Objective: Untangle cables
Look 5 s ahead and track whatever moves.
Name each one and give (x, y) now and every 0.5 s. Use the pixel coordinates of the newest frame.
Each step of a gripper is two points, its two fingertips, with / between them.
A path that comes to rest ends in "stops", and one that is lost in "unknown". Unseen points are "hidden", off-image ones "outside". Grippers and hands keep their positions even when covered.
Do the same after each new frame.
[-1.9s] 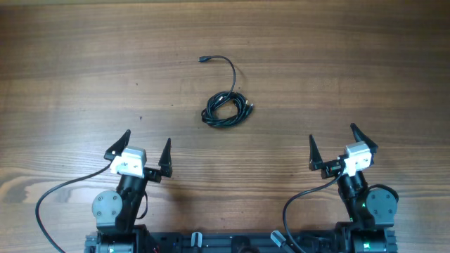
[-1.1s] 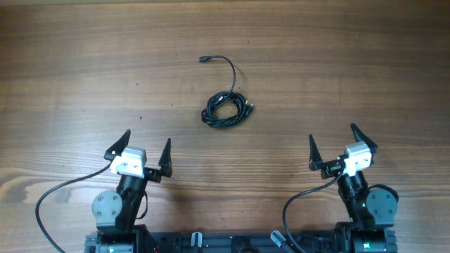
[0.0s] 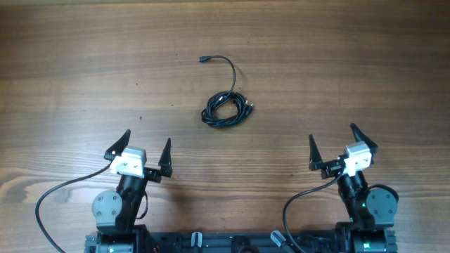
robot's left gripper: (130, 131)/(168, 139) (130, 131)/(168, 139) (130, 131)/(168, 139) (130, 131)/(168, 139) (130, 131)/(168, 139) (130, 131)/(168, 139) (130, 131)/(168, 139) (130, 131)/(168, 139) (130, 131)/(168, 139) (130, 131)/(167, 138) (123, 122)/(162, 130)

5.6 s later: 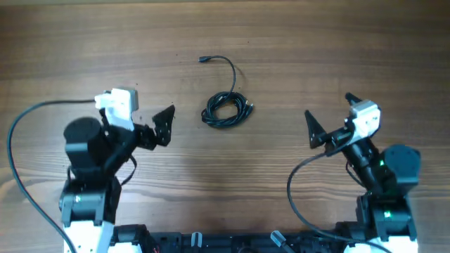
tangled black cable bundle: (226, 105) (226, 105) (226, 105) (226, 105) (226, 105) (226, 105) (226, 105) (227, 106) (221, 98) (208, 73) (207, 58)
robot's left gripper: (136, 100)/(172, 107) (136, 88)/(171, 92) (147, 90)/(179, 96) (171, 89)/(199, 88) (189, 82)/(216, 77) (198, 77)/(222, 69) (200, 102)/(217, 100) (204, 102)/(214, 102) (212, 106)/(213, 106) (191, 64)/(191, 64) (200, 75)/(200, 75)
robot's right gripper: (307, 111)/(345, 95) (300, 96)/(334, 79) (298, 83)/(330, 67) (295, 85)/(325, 73) (291, 85)/(318, 77) (292, 82)/(320, 75) (292, 84)/(320, 77) (291, 85)/(318, 80) (291, 86)/(318, 81) (282, 73)/(307, 71) (247, 79)/(267, 81)

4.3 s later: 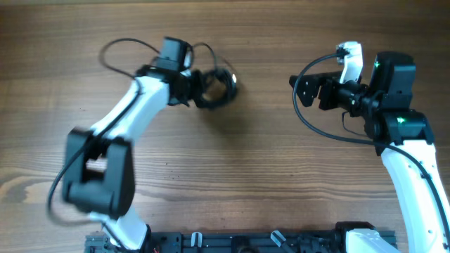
tangled black cable bundle: (213, 86) (200, 55) (217, 63) (220, 68) (223, 73) (223, 73) (226, 87) (220, 105) (223, 108) (224, 92) (223, 82)
robot's left gripper: (200, 90)/(200, 90) (193, 69)/(193, 69) (211, 78)/(211, 78) (212, 84)/(212, 84) (215, 88)/(215, 88) (215, 89)/(215, 88) (205, 92)/(205, 92) (182, 94)/(182, 94) (186, 75)/(186, 75) (202, 52)/(202, 52) (186, 69)/(186, 69)
robot's right gripper: (291, 79)/(318, 76) (257, 77)/(278, 78) (235, 83)/(253, 84) (217, 89)/(234, 85) (216, 88)/(226, 85) (218, 88)/(222, 87) (236, 100)/(238, 100) (236, 117)/(237, 117) (244, 129)/(245, 128) (256, 115)/(257, 115) (266, 104)/(268, 104)

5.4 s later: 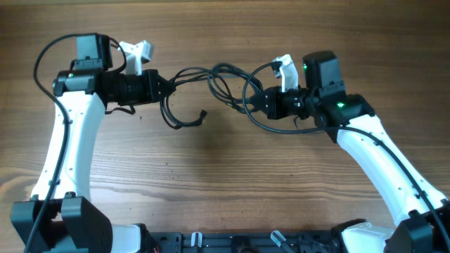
tangled black cable bundle: (217, 91) (226, 92) (235, 93) (235, 94) (233, 94) (223, 91) (220, 92) (239, 89) (250, 92) (225, 108) (221, 99)
robot's left gripper: (174, 89)/(175, 89) (159, 92)/(182, 86) (184, 89)/(201, 80) (225, 92)/(238, 82) (241, 89)/(241, 89) (226, 73)/(226, 73) (227, 70)/(227, 69) (233, 69)/(233, 69) (231, 71)/(231, 71) (202, 93)/(202, 93) (216, 75)/(216, 75)
robot's right gripper: (251, 99)/(252, 99) (244, 99)/(245, 99) (255, 100)/(256, 100) (255, 101)/(256, 101) (256, 101)/(257, 101) (258, 94)/(273, 97) (247, 92)/(257, 93) (280, 91)/(280, 91) (320, 60)/(321, 61) (358, 48)/(359, 49) (294, 62)/(300, 64)

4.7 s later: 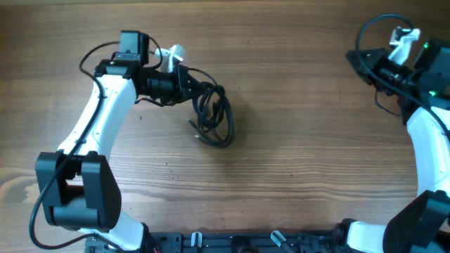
tangled black cable bundle: (212, 113) (226, 90) (229, 93) (229, 93) (228, 91) (230, 88) (234, 85) (235, 77) (251, 69) (262, 78) (230, 74)
robot's left gripper: (207, 90)/(207, 90) (216, 71)/(216, 71) (216, 68)/(216, 68) (217, 68)/(217, 68) (218, 66)/(218, 66) (221, 66)/(221, 66) (231, 60)/(231, 60) (211, 77)/(211, 77) (197, 83)/(197, 83) (204, 72)/(204, 72) (212, 49)/(212, 49)
robot's right gripper: (345, 54)/(347, 55) (261, 74)/(267, 76) (226, 79)/(236, 79) (216, 85)/(226, 85) (214, 85)/(223, 85) (213, 77)/(223, 78) (212, 79)/(217, 80) (232, 64)/(233, 64) (283, 37)/(283, 37) (321, 72)/(321, 72) (341, 71)/(354, 79)

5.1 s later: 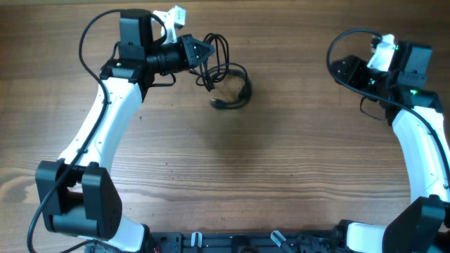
tangled black cable bundle: (221, 72) (239, 67) (246, 66) (247, 71) (259, 81) (259, 89) (286, 91) (295, 90) (295, 90) (297, 90) (304, 88)
robot's left gripper: (213, 49)/(213, 49) (229, 36)/(229, 36) (229, 33)/(230, 33) (232, 32)/(232, 32) (241, 36)/(241, 36) (227, 54)/(227, 52) (176, 73)/(176, 73) (255, 88)/(264, 91) (265, 96)/(276, 103) (269, 101)/(279, 108) (280, 110)/(289, 117)
robot's right gripper: (331, 64)/(348, 72) (295, 66)/(307, 68) (273, 71)/(284, 74) (256, 76)/(270, 69) (239, 77)/(249, 67) (251, 71)/(252, 71) (302, 53)/(302, 53) stops

